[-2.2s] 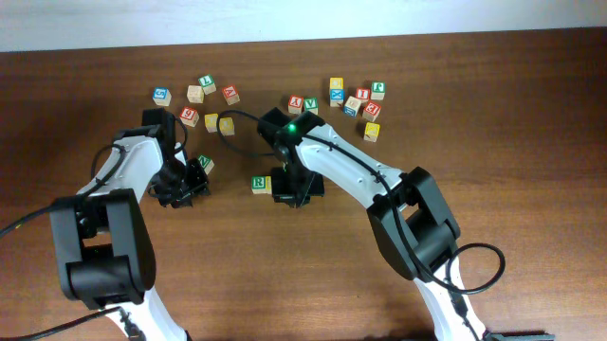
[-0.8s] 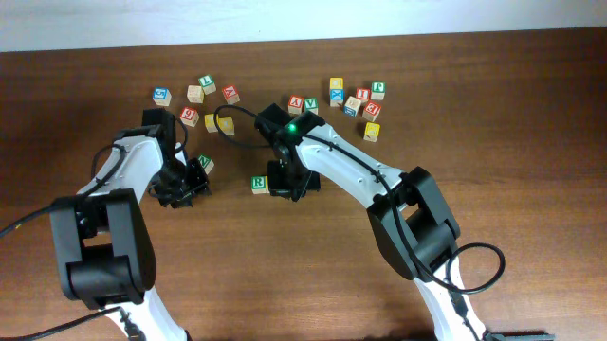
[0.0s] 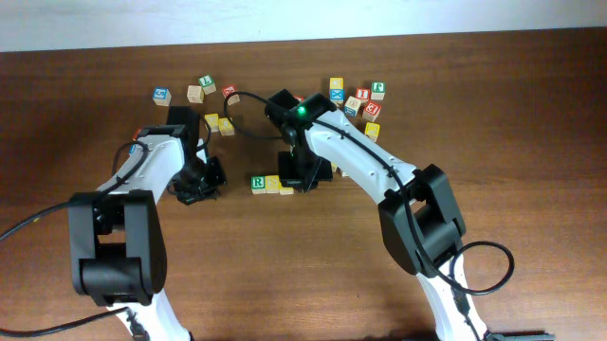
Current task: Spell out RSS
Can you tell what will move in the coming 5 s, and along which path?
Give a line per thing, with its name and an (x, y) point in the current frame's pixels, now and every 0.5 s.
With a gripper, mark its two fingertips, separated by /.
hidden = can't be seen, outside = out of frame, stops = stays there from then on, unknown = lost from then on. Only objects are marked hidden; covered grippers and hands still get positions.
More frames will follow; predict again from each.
robot's left gripper: (217, 195)/(217, 195) (234, 187)/(234, 187) (243, 186)/(243, 186) (248, 186)/(248, 186) (250, 187)/(250, 187) (250, 187)/(250, 187) (242, 188)/(244, 187) (217, 191)/(231, 182) (204, 193)/(231, 177) (196, 195)/(231, 174) (180, 199)/(215, 177)
robot's right gripper: (300, 190)/(300, 190) (303, 193)/(304, 193) (310, 189)/(310, 189) (304, 187)/(304, 187) (296, 188)/(296, 188) (298, 189)/(298, 189) (315, 205)/(315, 205) (300, 206)/(300, 206) (298, 206)/(298, 206) (295, 206)/(295, 206) (293, 203)/(293, 203)

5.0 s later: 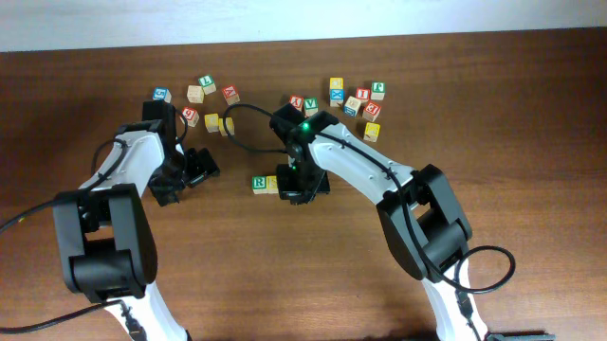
robot's left gripper: (180, 199)/(215, 177) (179, 199)/(215, 177) (179, 199)/(215, 177) (179, 199)/(215, 177) (179, 199)/(215, 177) (179, 199)/(215, 177) (179, 199)/(215, 177) (179, 199)/(215, 177) (179, 199)/(215, 177) (193, 194)/(204, 188) (234, 188)/(234, 188)
robot's right gripper: (292, 203)/(293, 203) (289, 202)/(289, 202) (288, 200)/(289, 200) (288, 199)/(288, 199) (288, 197)/(288, 197) (287, 197)/(288, 197) (286, 195)/(286, 195) (287, 194)/(287, 194) (286, 193)/(286, 193) (290, 192)/(290, 192) (310, 172)/(310, 172)

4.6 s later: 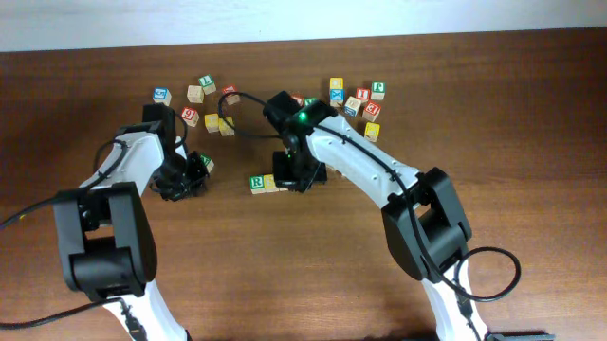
robot's left gripper: (203, 192)/(204, 191) (236, 188)/(236, 188) (245, 186)/(245, 186) (250, 185)/(250, 185) (251, 184)/(251, 184) (249, 185)/(252, 184) (247, 186)/(253, 184) (227, 191)/(236, 187) (208, 181)/(221, 177) (183, 202)/(232, 188) (195, 240)/(245, 230)
robot's right gripper: (292, 187)/(293, 187) (307, 175)/(307, 175) (298, 180)/(298, 180) (295, 183)/(295, 183) (296, 184)/(296, 184) (298, 183)/(298, 183) (299, 182)/(299, 182) (299, 183)/(305, 183) (308, 166)/(352, 165) (353, 211)/(412, 203) (365, 250)/(423, 238)

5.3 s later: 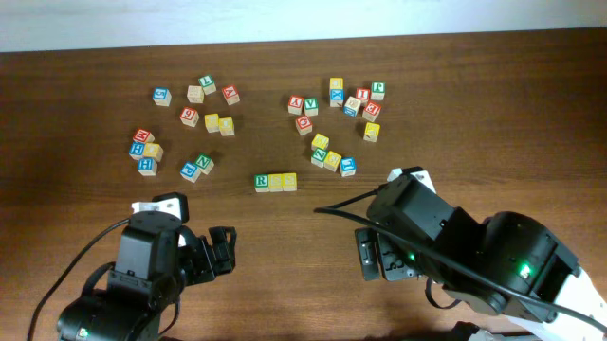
robot's right gripper: (361, 248)/(419, 236) (358, 247)/(415, 234) (421, 210)/(481, 223) (501, 240)/(556, 271) (521, 245)/(571, 277) (497, 230)/(545, 254) (451, 199)/(502, 203) (446, 195)/(501, 196) (437, 200)/(488, 201) (443, 201)/(494, 205) (440, 202)/(492, 204)

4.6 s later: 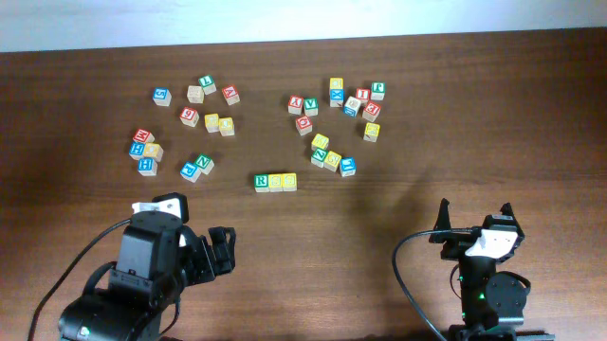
robot's left gripper: (178, 247)/(229, 235) (178, 247)/(229, 235) (178, 247)/(229, 235) (178, 247)/(229, 235) (178, 247)/(229, 235) (178, 247)/(229, 235) (178, 247)/(229, 235) (174, 245)/(226, 232) (144, 241)/(199, 230) (155, 219)/(209, 218) (155, 218)/(208, 219)

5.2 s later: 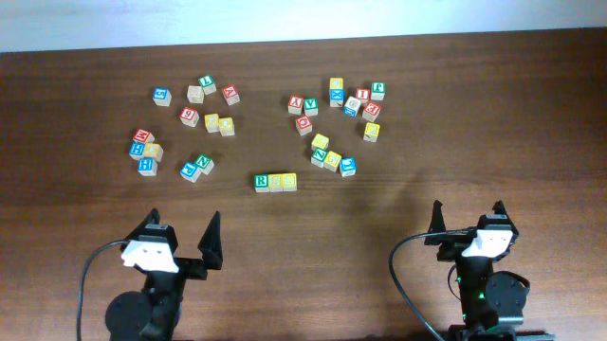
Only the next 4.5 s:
robot's left gripper: (159, 211)/(212, 214) (155, 211)/(208, 214) (162, 212)/(213, 215) (155, 218)/(206, 216) (147, 219)/(200, 216) stops

